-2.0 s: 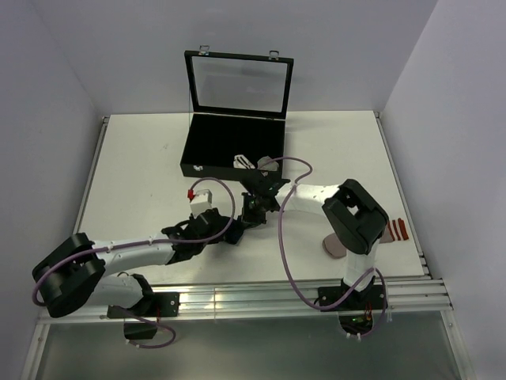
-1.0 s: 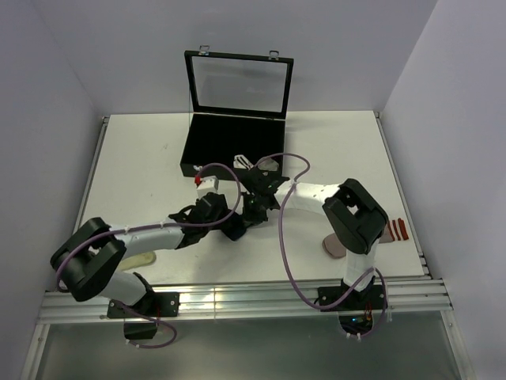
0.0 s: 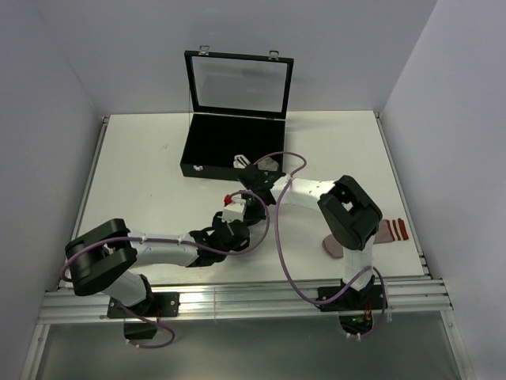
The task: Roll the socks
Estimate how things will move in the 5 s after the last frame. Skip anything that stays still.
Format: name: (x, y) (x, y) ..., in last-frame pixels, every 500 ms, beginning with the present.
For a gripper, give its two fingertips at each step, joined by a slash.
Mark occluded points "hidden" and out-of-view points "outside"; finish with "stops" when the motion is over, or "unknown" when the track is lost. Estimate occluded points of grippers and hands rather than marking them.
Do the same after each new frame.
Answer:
robot's left gripper: (237, 232)/(238, 232) (232, 233)/(232, 233) (227, 232)/(227, 232) (226, 232)/(226, 232) (227, 232)/(227, 232) (222, 231)/(225, 229) (227, 221)/(237, 221) (233, 230)/(243, 233) (236, 231)/(237, 232) (234, 229)/(234, 229) (233, 227)/(233, 227)
robot's right gripper: (242, 227)/(242, 227) (238, 225)/(246, 227) (235, 219)/(246, 222) (232, 223)/(240, 225) (228, 223)/(235, 225) (232, 223)/(232, 223) (237, 223)/(237, 223) (239, 225)/(239, 225) (238, 225)/(238, 225) (237, 219)/(246, 223) (238, 217)/(248, 221)

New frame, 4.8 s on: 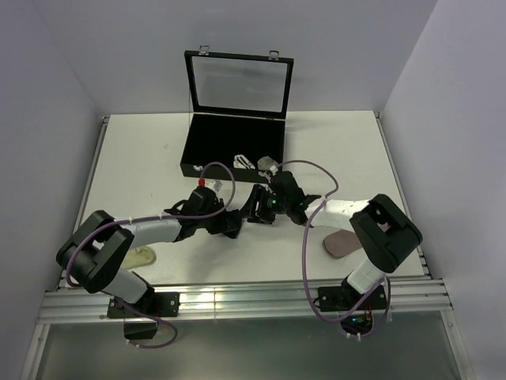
robot's left gripper: (236, 227)/(236, 227) (233, 226)/(233, 226) (233, 226)/(233, 226) (226, 226)/(230, 223) (229, 219)/(238, 219) (237, 228)/(246, 231) (235, 228)/(242, 230) (237, 228)/(237, 228) (228, 223)/(228, 223) stops
robot's right gripper: (237, 215)/(247, 219) (238, 220)/(247, 224) (232, 217)/(239, 220) (235, 219)/(235, 219) (240, 220)/(240, 220) (242, 221)/(242, 221) (242, 221)/(242, 221) (235, 219)/(244, 222) (232, 209)/(243, 214) (231, 216)/(241, 220) (230, 216)/(234, 218)

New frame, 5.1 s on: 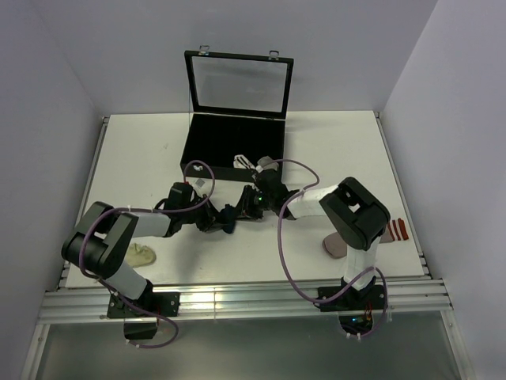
robot's left gripper: (229, 223)/(229, 223) (217, 222)/(225, 218) (229, 220)/(240, 220) (237, 227)/(241, 228) (232, 226)/(232, 226) (226, 227)/(226, 227) (228, 228)/(228, 228) (217, 228)/(225, 224) (226, 220)/(238, 218) stops
robot's right gripper: (230, 216)/(233, 217) (234, 217)/(234, 217) (240, 219)/(240, 219) (242, 219)/(242, 219) (236, 218)/(244, 221) (226, 209)/(235, 212) (227, 216)/(233, 217) (232, 215)/(232, 215) (235, 214)/(235, 214) (239, 218)/(239, 218) (240, 216)/(240, 216)

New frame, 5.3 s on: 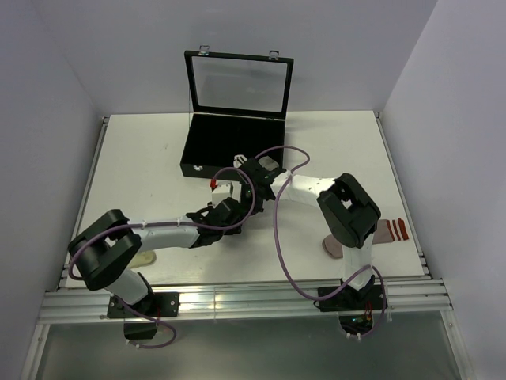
robot's left gripper: (226, 222)/(238, 222) (228, 218)/(241, 220) (221, 220)/(234, 221) (225, 220)/(230, 220) (223, 217)/(223, 217) (210, 201)/(210, 201) (220, 156)/(220, 156) (222, 153)/(222, 153) (219, 161)/(219, 161) (220, 162)/(220, 162) (221, 162)/(227, 157)
robot's right gripper: (240, 216)/(240, 216) (235, 219)/(235, 219) (233, 219)/(233, 219) (231, 217)/(231, 217) (233, 205)/(244, 208) (282, 181)/(299, 187) (298, 187)/(315, 194) (305, 189)/(322, 196) stops

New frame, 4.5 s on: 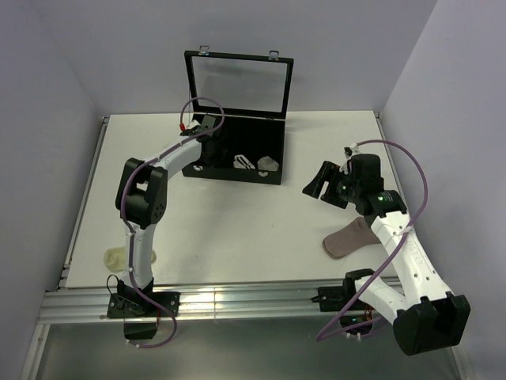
robot's left gripper: (220, 162)/(220, 162) (221, 162)/(228, 156) (218, 162)/(226, 155) (215, 162)/(223, 156) (221, 144)/(225, 142) (222, 150)/(224, 149) (216, 161)/(217, 160) (218, 160)/(223, 157) (214, 147)/(228, 140) (169, 106)/(199, 96) (53, 124)/(92, 107)
robot's right gripper: (304, 190)/(321, 196) (303, 191)/(319, 197) (303, 190)/(318, 197) (302, 190)/(317, 197) (301, 193)/(315, 199) (301, 193)/(315, 200) (300, 194)/(314, 200) (300, 196)/(314, 202) (308, 182)/(324, 189) (353, 144)/(379, 153) (405, 146)/(440, 160)

